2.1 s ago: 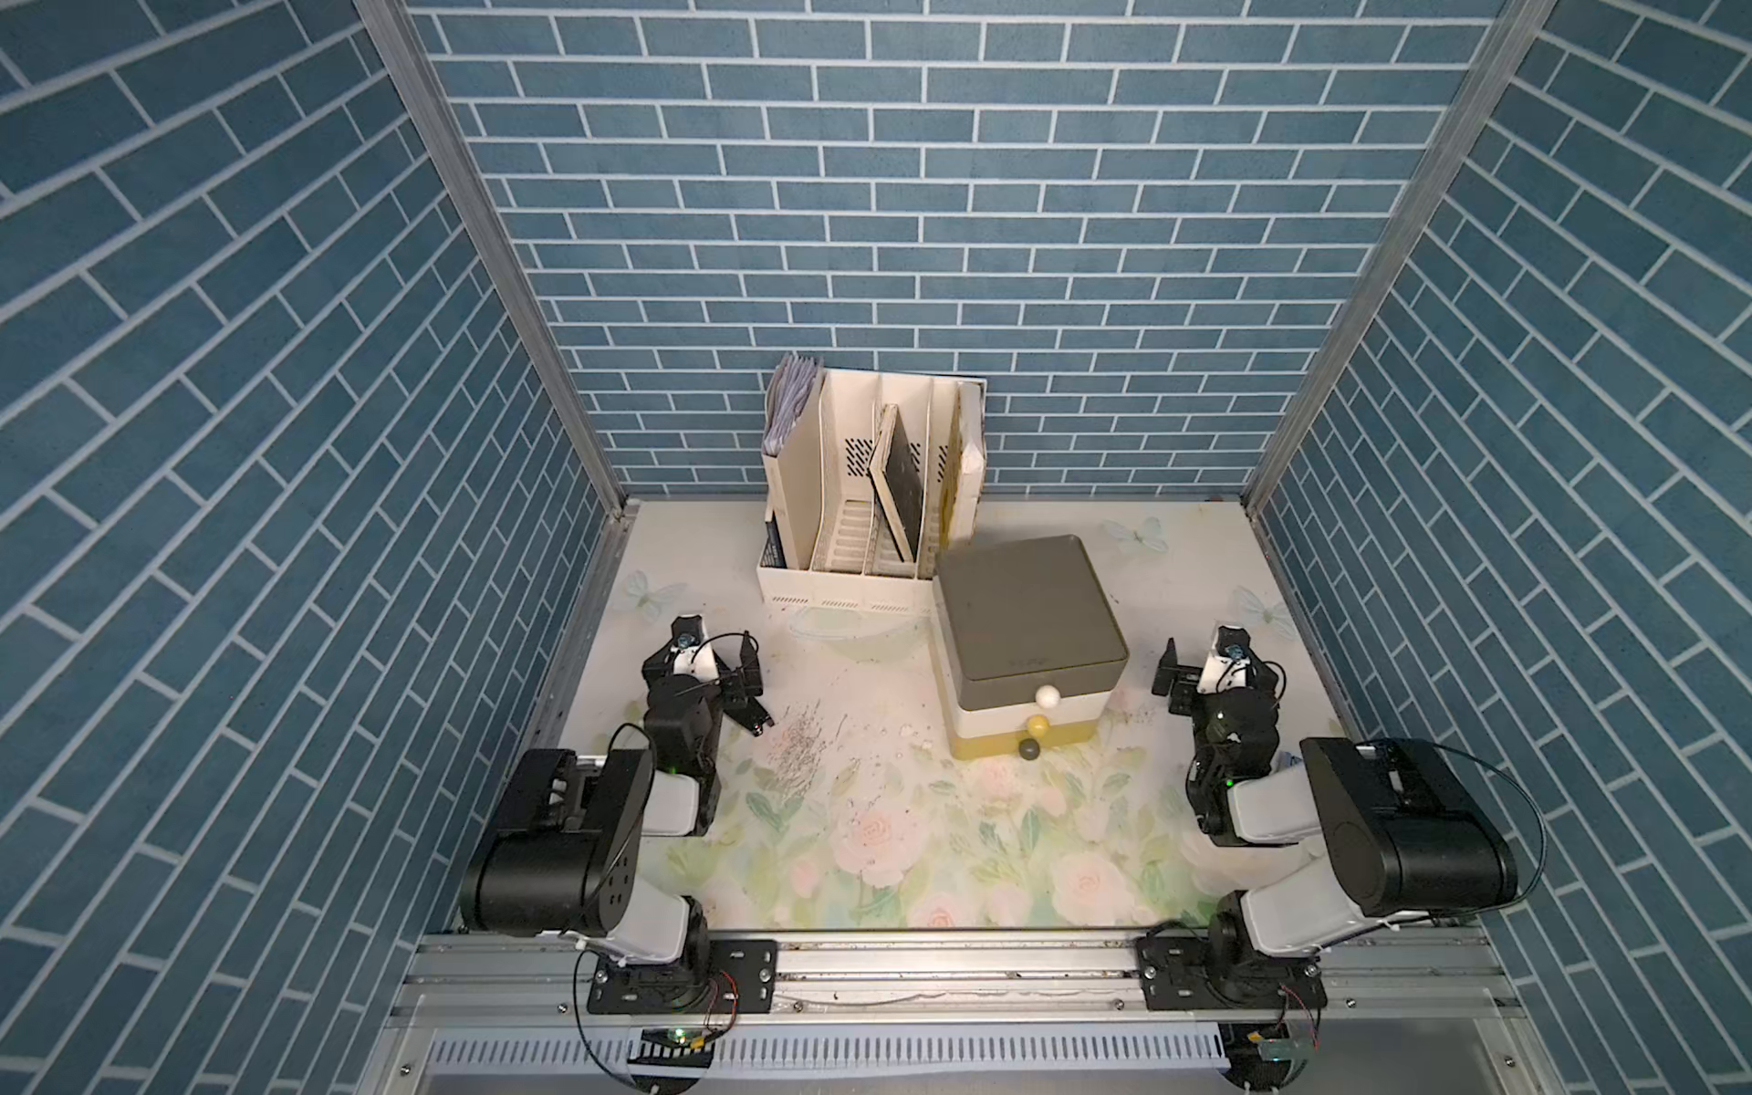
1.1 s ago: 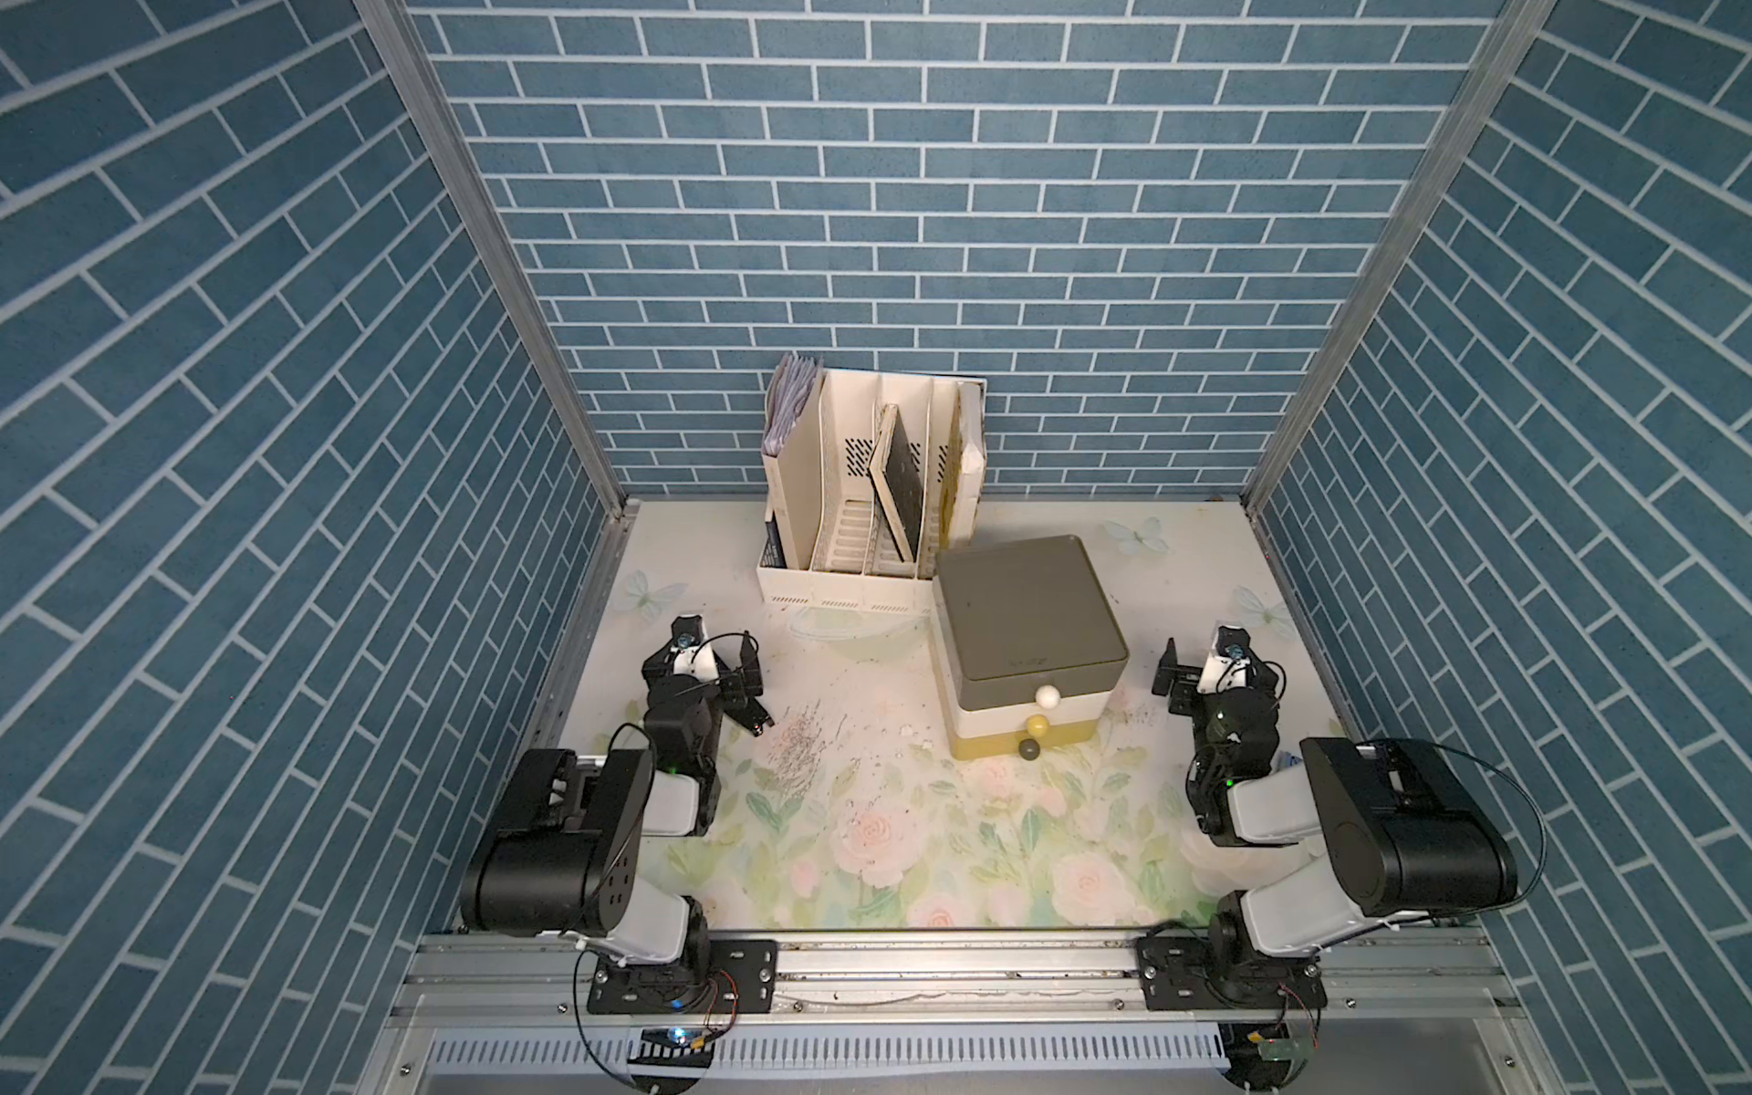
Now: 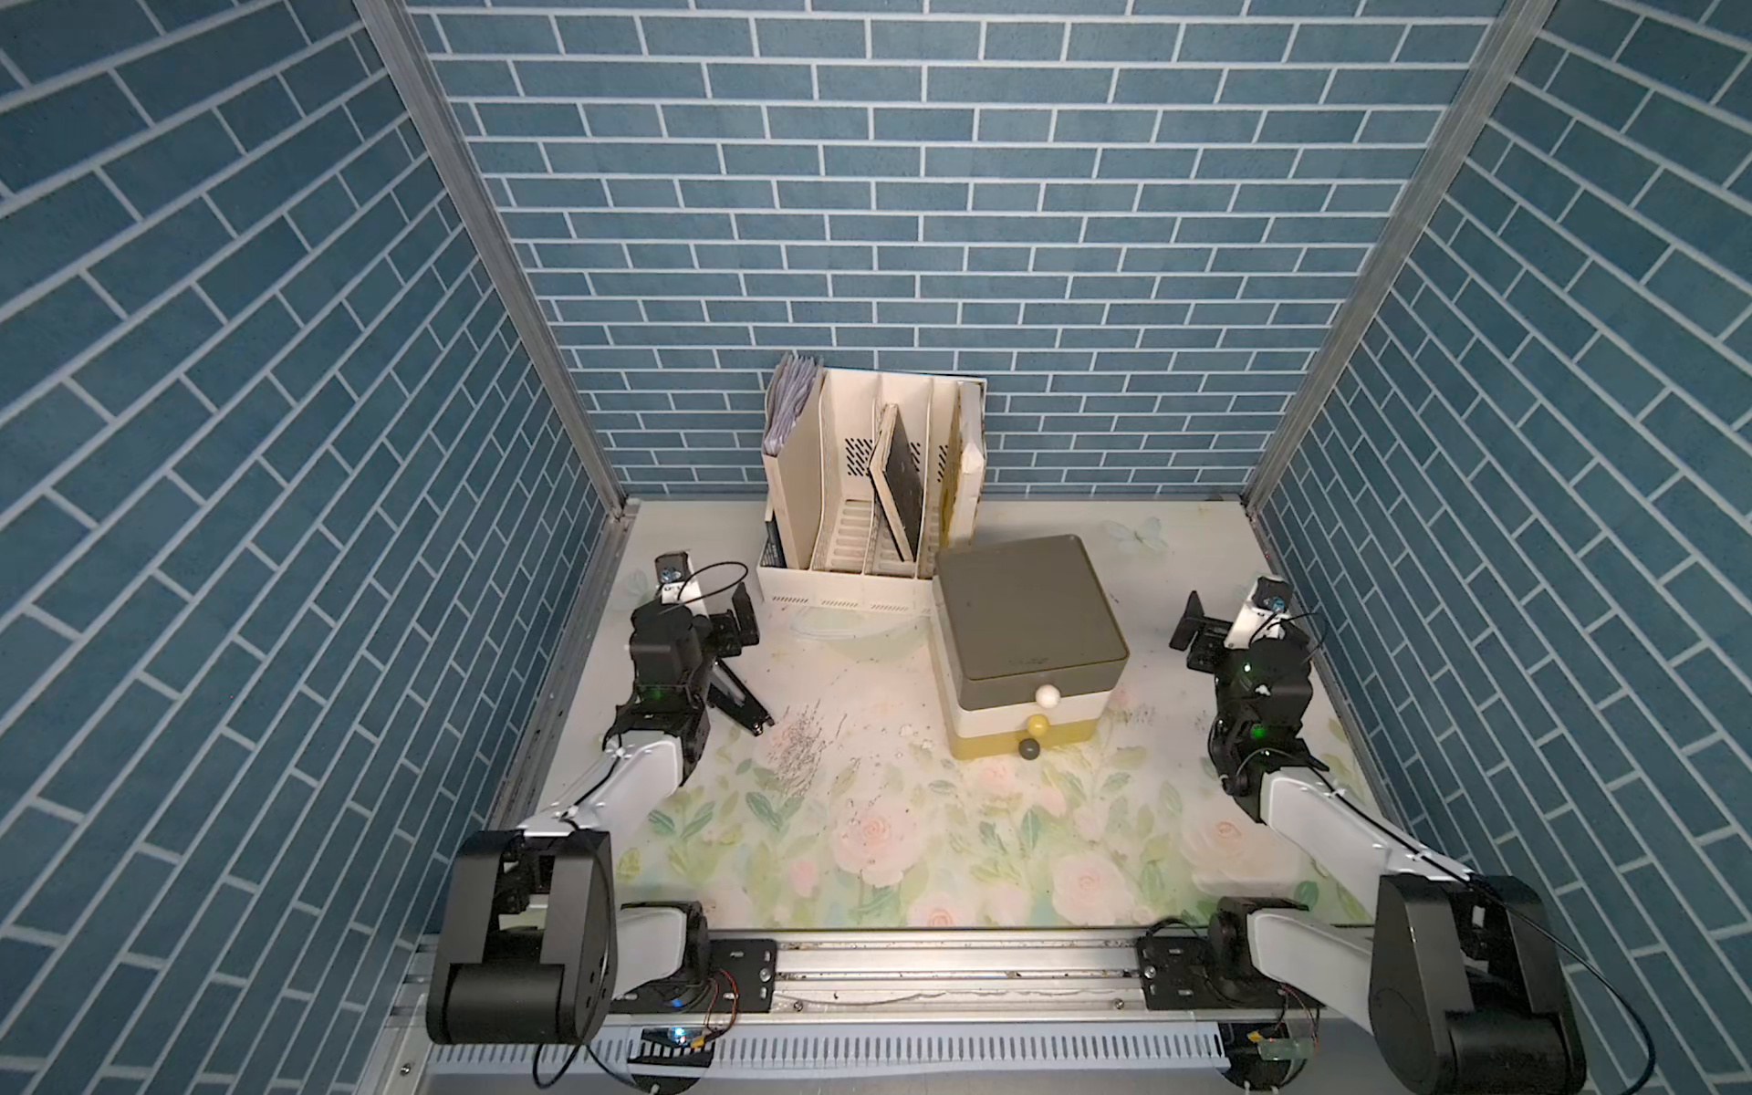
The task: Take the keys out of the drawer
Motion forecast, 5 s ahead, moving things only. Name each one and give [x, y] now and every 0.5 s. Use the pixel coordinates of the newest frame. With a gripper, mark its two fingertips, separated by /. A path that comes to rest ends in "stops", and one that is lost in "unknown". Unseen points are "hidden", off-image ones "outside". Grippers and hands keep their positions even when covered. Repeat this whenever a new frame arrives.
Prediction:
robot's left gripper: [672, 596]/[743, 588] [724, 562]/[790, 558] [828, 532]/[884, 541] [905, 521]/[953, 537] [926, 529]/[972, 547] [945, 534]/[990, 553] [957, 533]/[1002, 553] [966, 547]/[1002, 566] [966, 550]/[998, 569] stops
robot's right gripper: [1194, 593]/[1267, 610] [1163, 571]/[1225, 591] [1139, 578]/[1186, 603] [1124, 596]/[1162, 629] [1114, 624]/[1148, 664] [1097, 649]/[1130, 692] [1071, 642]/[1102, 686] [1066, 639]/[1098, 683] [1059, 641]/[1093, 688] [1063, 618]/[1102, 665] [1075, 610]/[1117, 653]

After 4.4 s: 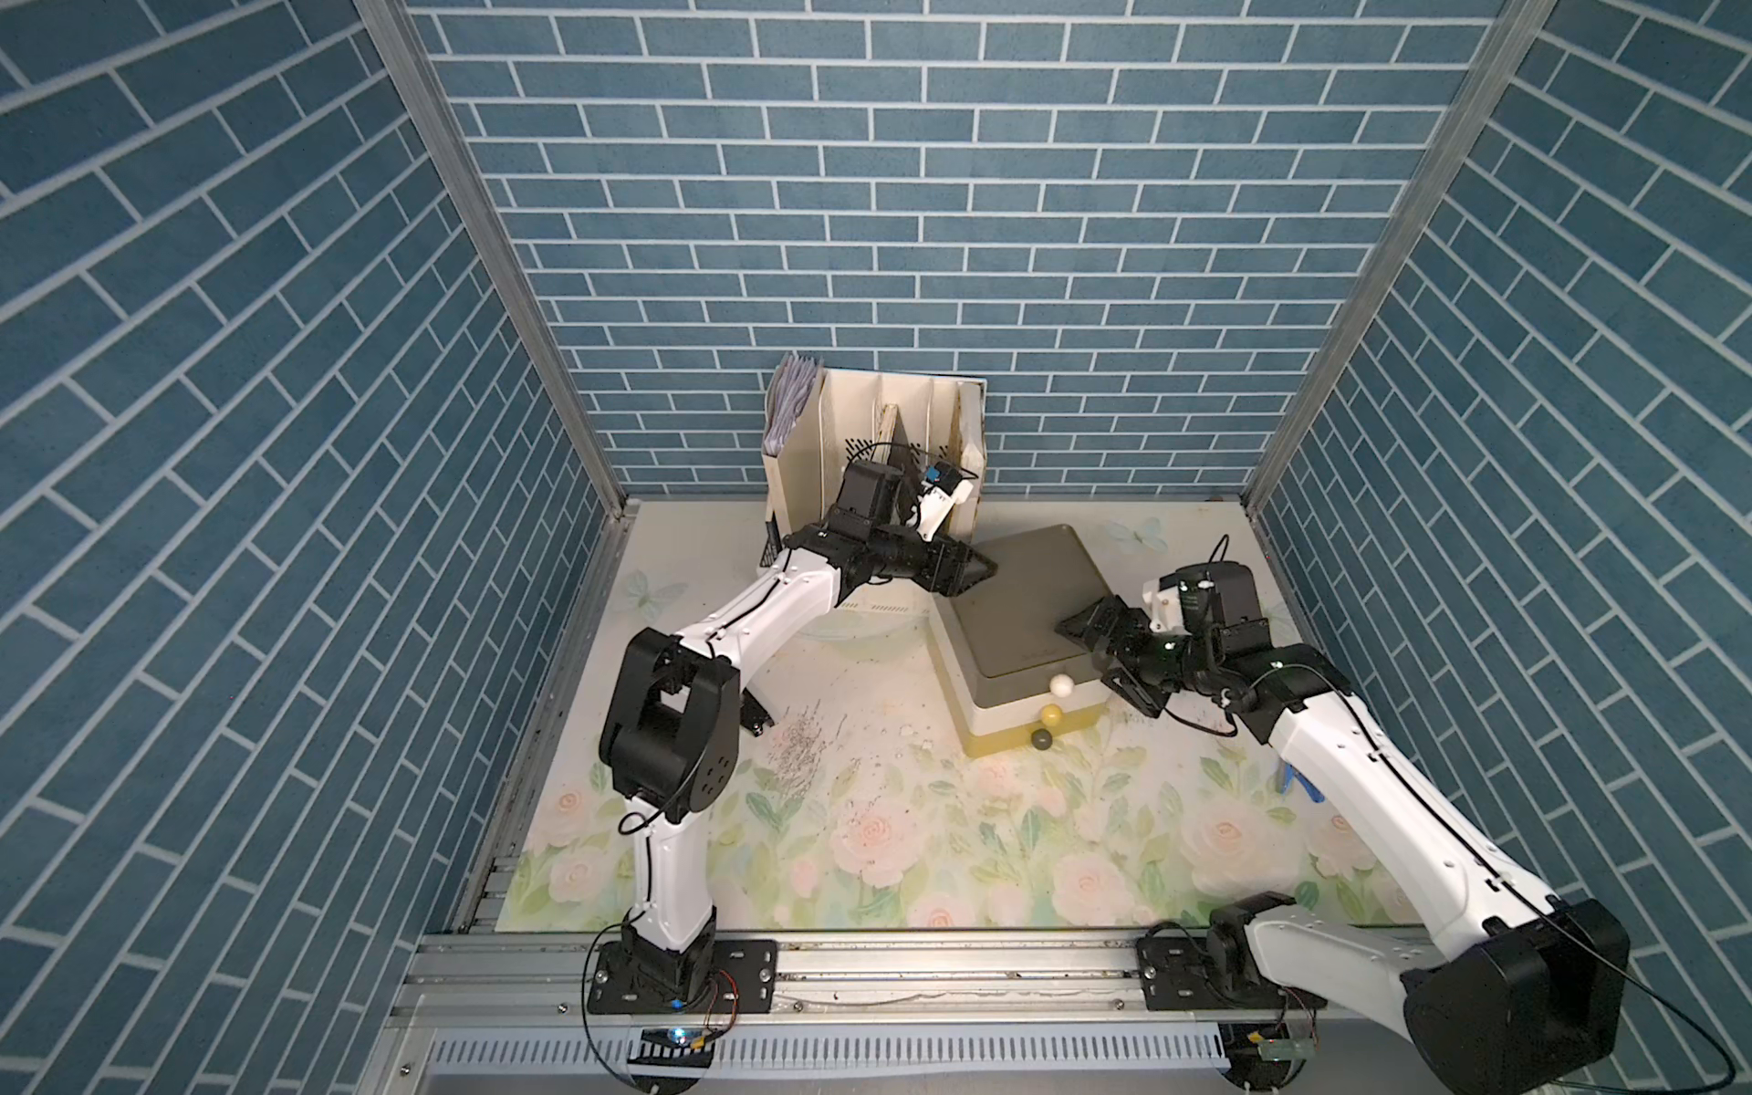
robot's left gripper: [964, 551]/[996, 570] [960, 559]/[992, 578] [951, 568]/[984, 588] [937, 580]/[973, 601] [931, 583]/[969, 606] [913, 580]/[960, 604] [834, 532]/[886, 536] [863, 565]/[910, 563] [945, 560]/[995, 570] [980, 573]/[1033, 589] [985, 589]/[1039, 608]
robot's right gripper: [1061, 624]/[1099, 672] [1074, 611]/[1115, 656] [1071, 606]/[1115, 646] [1065, 599]/[1108, 636] [1061, 593]/[1103, 630] [1073, 581]/[1113, 616] [1125, 560]/[1164, 584] [1114, 623]/[1142, 640] [1107, 660]/[1121, 674] [1103, 664]/[1113, 678] [1100, 670]/[1108, 684]

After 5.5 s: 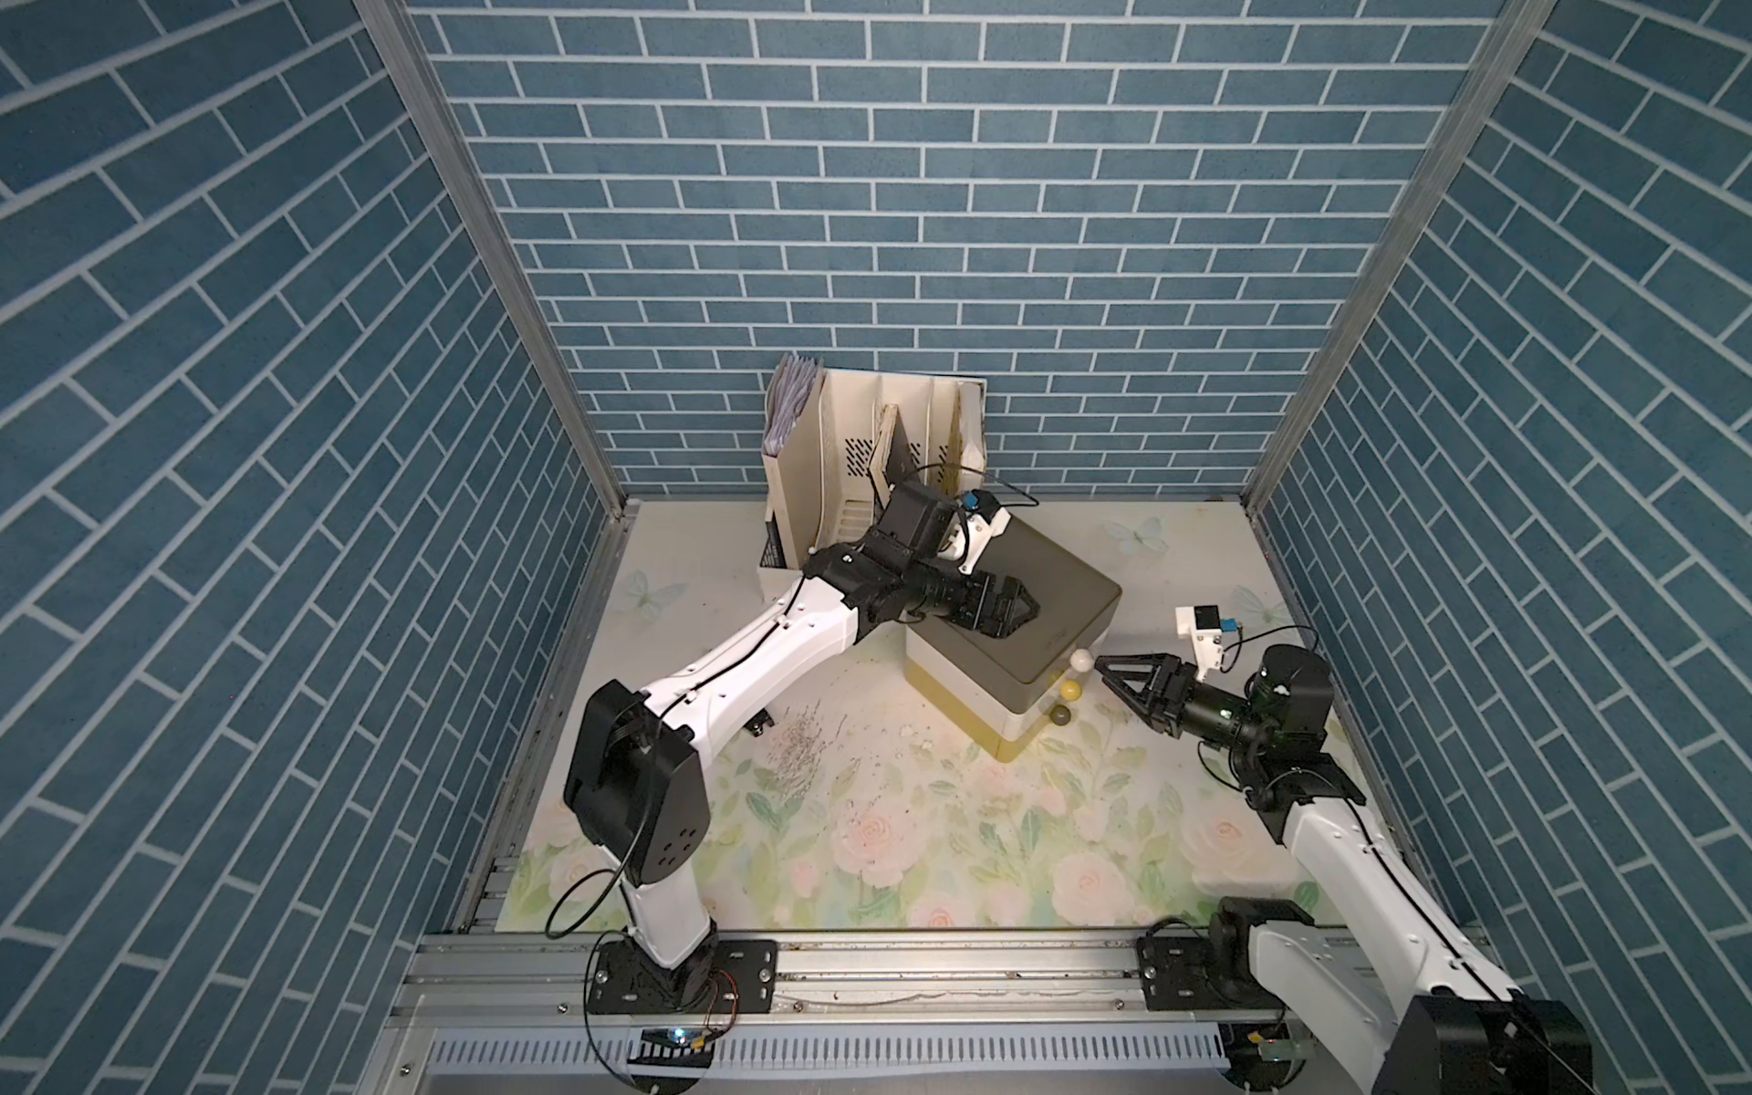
olive-grey drawer with white knob: [1016, 613] [1016, 613] [1016, 613] [1016, 613] [1016, 613] [1018, 615] [1031, 625] [1051, 640] [1065, 652] [1076, 660] [1084, 665]
robot's right gripper: [1098, 664]/[1103, 677] [1083, 666]/[1087, 678] [1077, 664]/[1082, 675] [1079, 655]/[1083, 665] [1076, 654]/[1079, 661] [1078, 654]/[1082, 662] [1093, 665]/[1097, 672] [1113, 683]/[1117, 690] [1122, 699]/[1127, 706] [1132, 707]/[1139, 714] [1144, 713]/[1154, 719]

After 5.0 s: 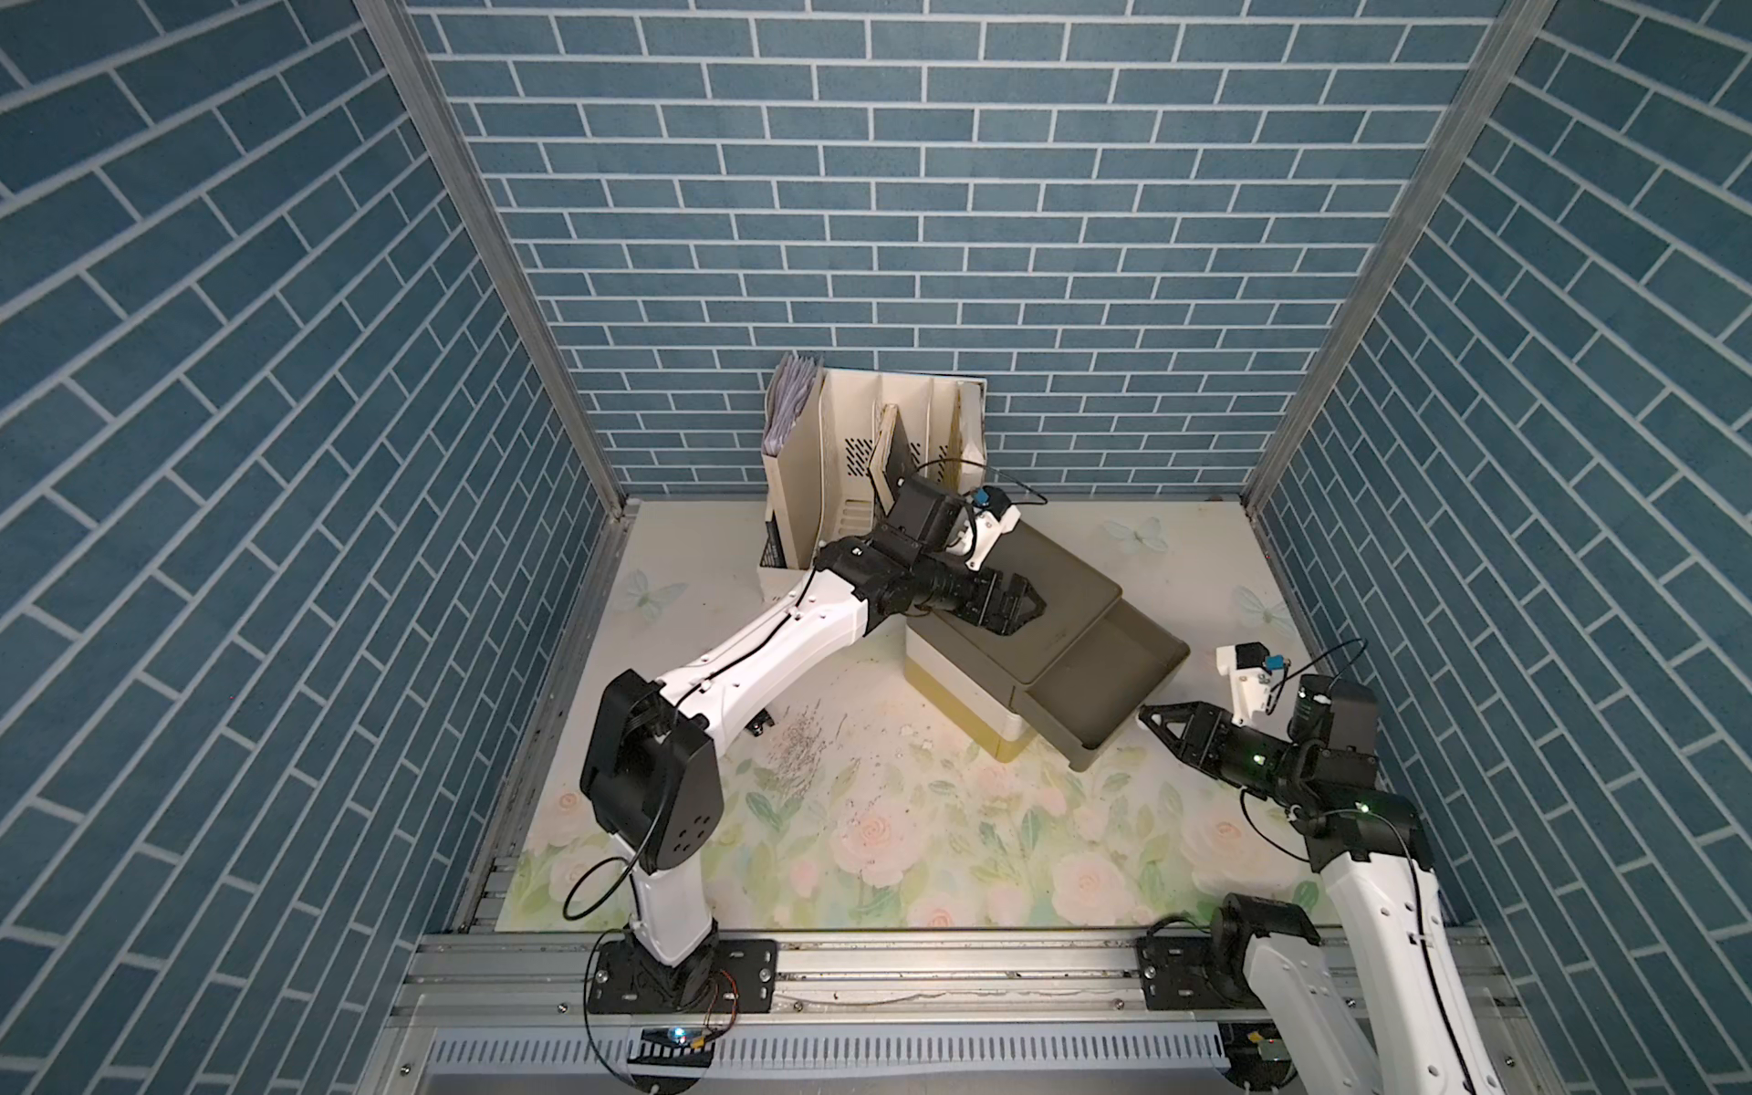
robot's right gripper: [1144, 713]/[1154, 719] [1159, 719]/[1171, 725] [1185, 753]/[1185, 753] [1199, 679]/[1200, 679] [1108, 673]/[1108, 673] [1111, 684]/[1111, 684] [1136, 708]/[1136, 708] stops

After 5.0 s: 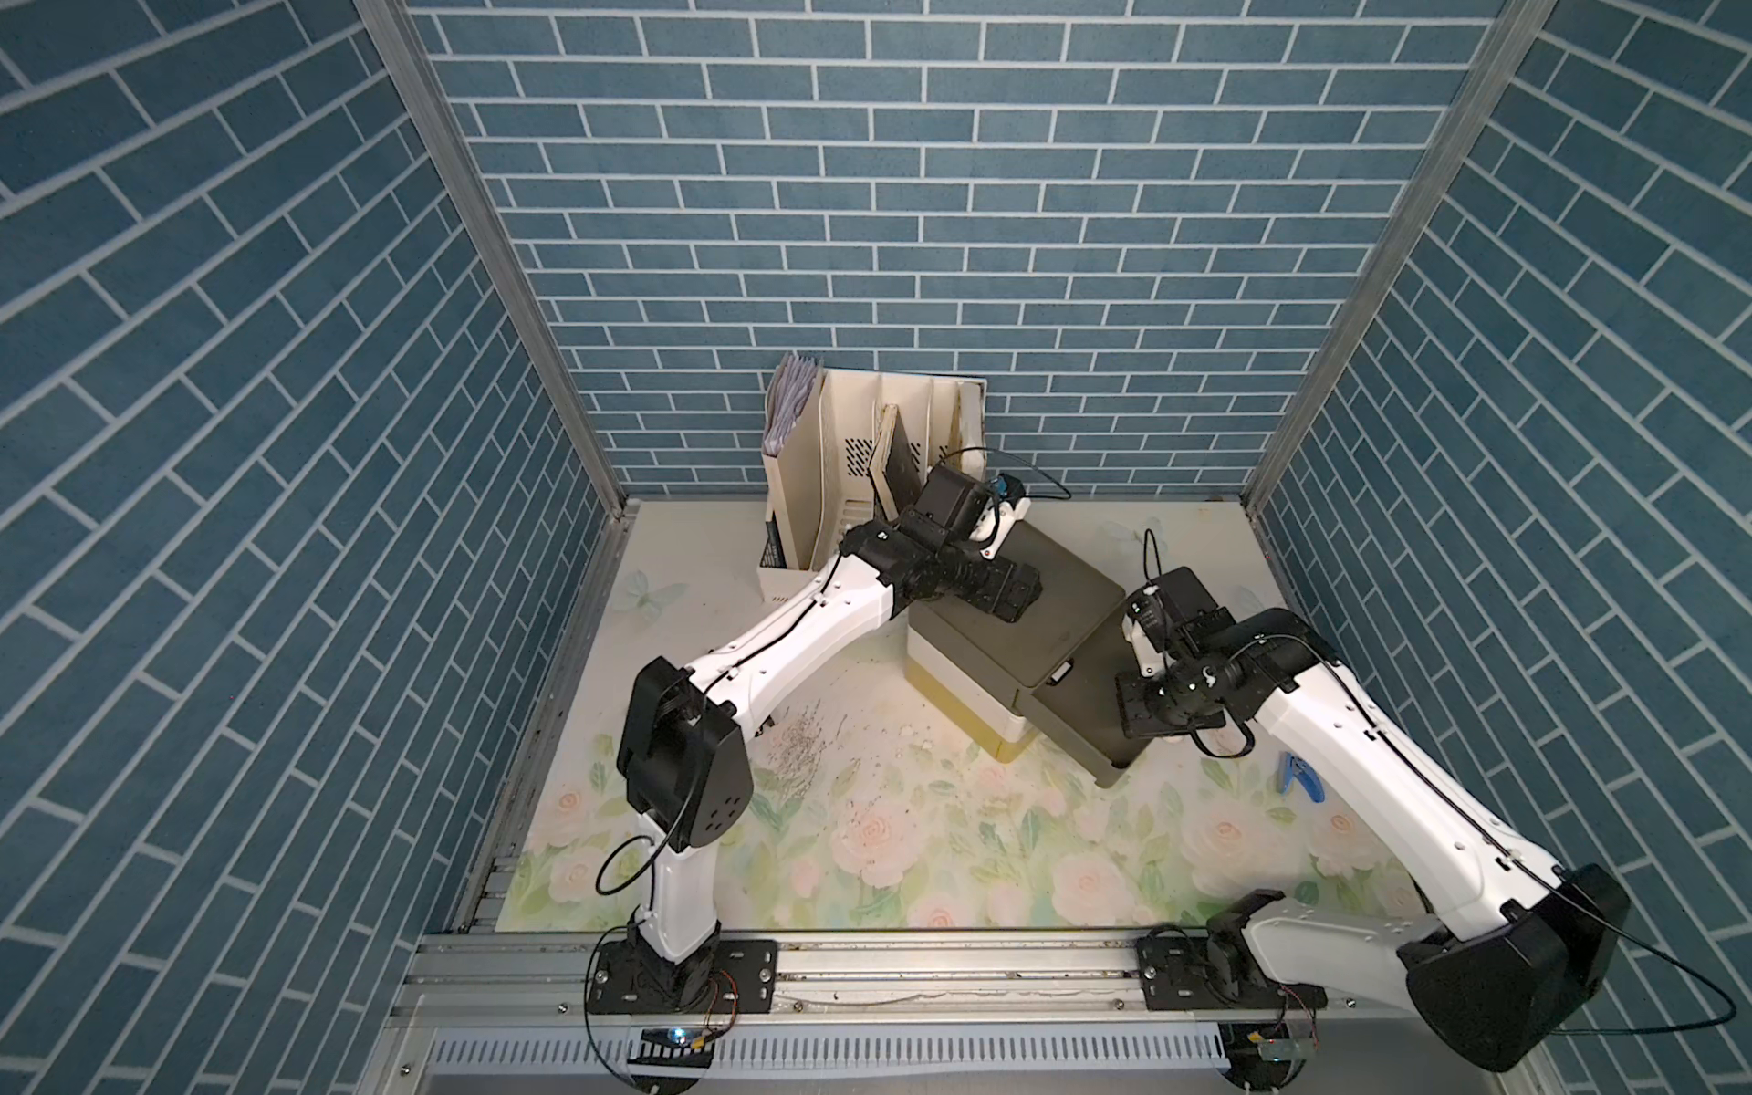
key with black and white tag: [1057, 668] [1057, 668] [1057, 668] [1057, 668] [1057, 668] [1058, 669] [1064, 676] [1071, 682] [1087, 702] stops
robot's left gripper: [981, 565]/[1037, 594] [981, 565]/[1037, 595] [981, 565]/[1037, 595] [980, 562]/[1038, 593] [970, 562]/[1030, 591] [941, 569]/[1002, 588] [962, 568]/[1023, 590] [980, 565]/[1041, 592] [998, 575]/[1058, 608] [991, 583]/[1051, 614] [957, 579]/[1019, 608]
robot's right gripper: [1134, 719]/[1134, 719] [1145, 702]/[1145, 702] [1120, 728]/[1120, 728] [1109, 741]/[1109, 741] [1087, 668]/[1087, 668] [1116, 683]/[1116, 683] [1165, 668]/[1209, 687] [1150, 705]/[1176, 717] [1177, 713]/[1179, 714] [1167, 639]/[1193, 651] [1075, 632]/[1104, 638]

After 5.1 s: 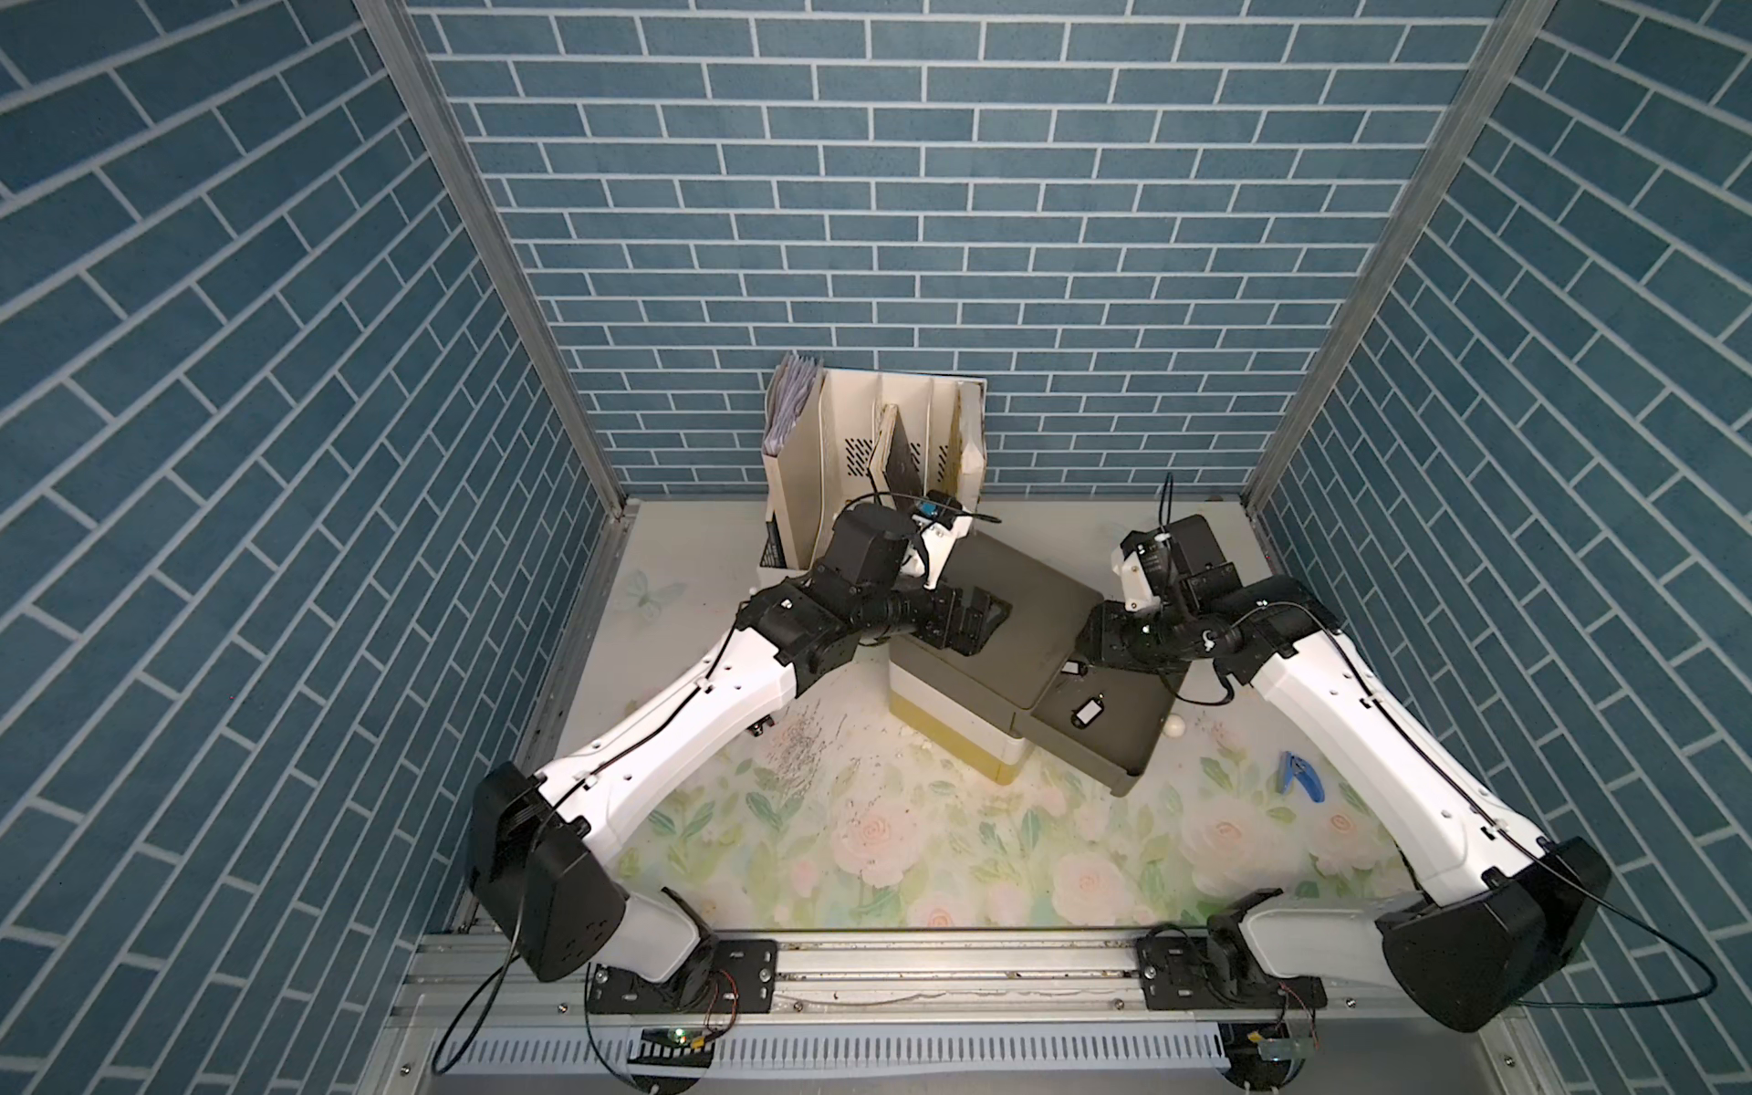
robot's right gripper: [1078, 641]/[1107, 647] [1088, 676]/[1116, 681] [1084, 688]/[1110, 693] [1090, 690]/[1114, 694] [1093, 697]/[1106, 699] [1104, 660]/[1104, 660] [1174, 580]/[1174, 580] [1243, 574]/[1243, 574] [1230, 622]/[1230, 622] [1197, 670]/[1197, 670] [1188, 688]/[1188, 688]

